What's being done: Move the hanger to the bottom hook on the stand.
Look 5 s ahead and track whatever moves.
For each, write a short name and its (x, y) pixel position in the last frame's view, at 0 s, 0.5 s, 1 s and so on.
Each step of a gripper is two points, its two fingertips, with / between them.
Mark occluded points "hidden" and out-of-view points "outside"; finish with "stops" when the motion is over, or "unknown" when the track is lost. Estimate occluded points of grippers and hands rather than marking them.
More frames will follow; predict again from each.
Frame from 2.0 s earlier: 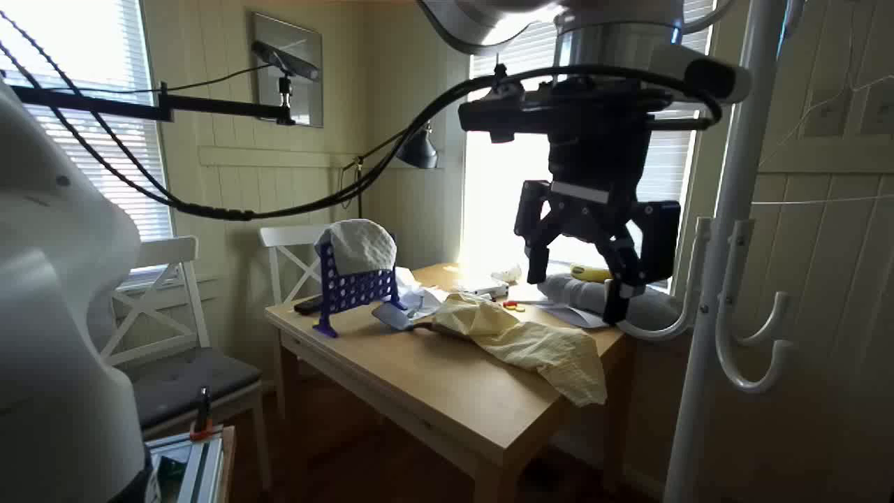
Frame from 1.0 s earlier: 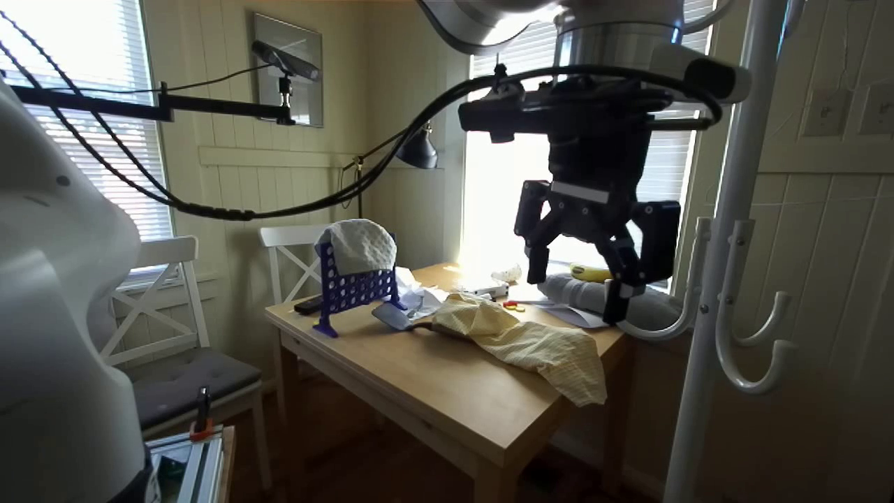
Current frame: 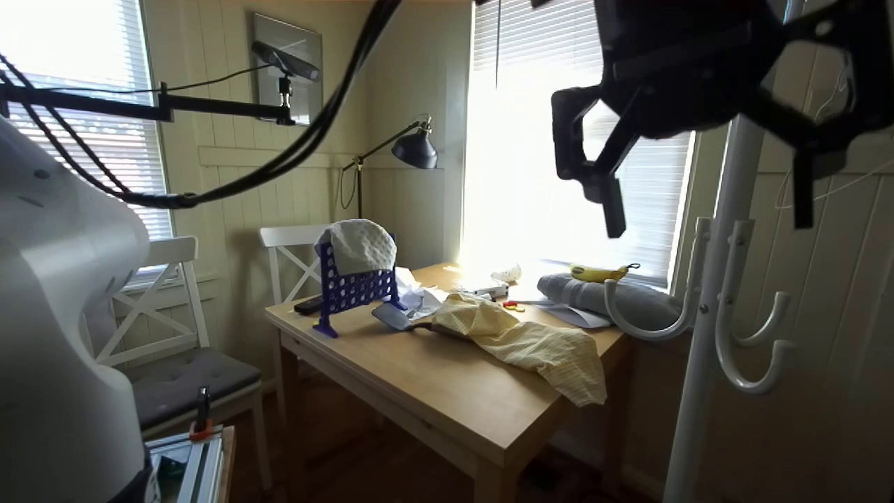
white wire hanger: (841, 148) (831, 147) (810, 147) (797, 145) (791, 144) (794, 144) (802, 146) (822, 148) (832, 142) (851, 138) (843, 138)
gripper: (799, 229)/(626, 238) outside/(729, 90) outside outside outside outside outside outside outside outside/(888, 78) outside/(848, 123)

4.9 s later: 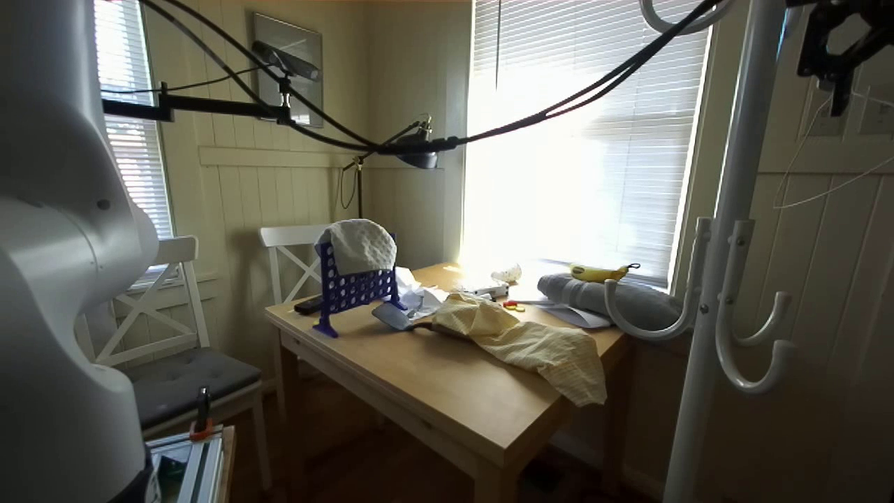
white wire hanger: (842, 138) (846, 137) (860, 117) (875, 96) (886, 81) hidden hidden hidden hidden hidden hidden
gripper: outside/(849, 113) outside/(869, 137) outside (891, 92)/(888, 92) outside/(892, 16) outside outside outside outside outside outside

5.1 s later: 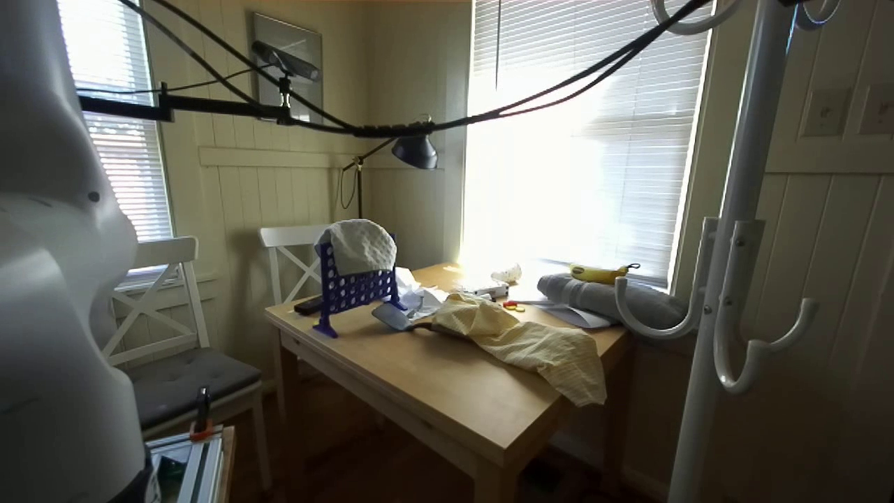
white wire hanger: hidden hidden (835, 352) (830, 318) (851, 344) (818, 375) (761, 403) (705, 431) (703, 439) (695, 447) (678, 448)
gripper: outside outside (824, 269)/(822, 269) (816, 245)/(814, 244) (849, 283)/(846, 283) (839, 442)/(837, 440) (735, 470)/(733, 469) (672, 399)/(671, 398) (676, 404)/(675, 403) (666, 420)/(665, 419) (626, 415)/(625, 415)

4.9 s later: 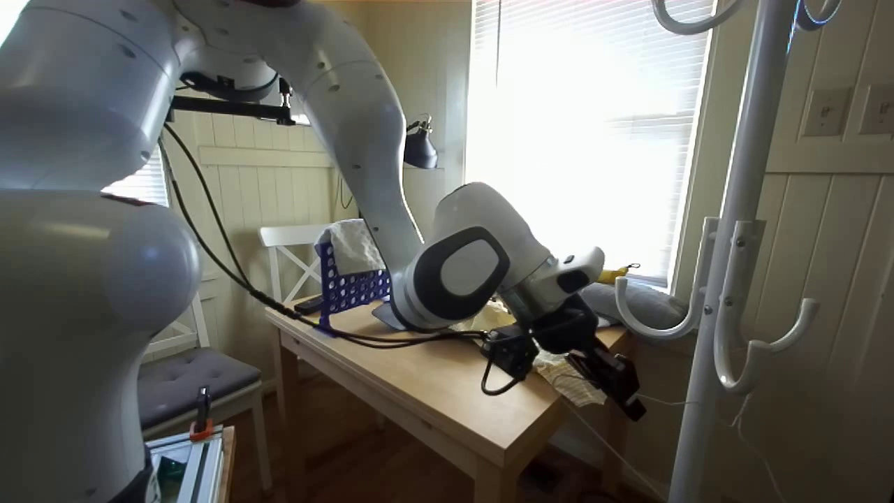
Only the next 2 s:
white wire hanger: (682, 446) (666, 453) (651, 460) (759, 459) (640, 447)
gripper: (636, 412)/(635, 411) (613, 436)/(613, 436) (601, 440)/(599, 439) (599, 427)/(581, 419) (580, 374)/(541, 374)

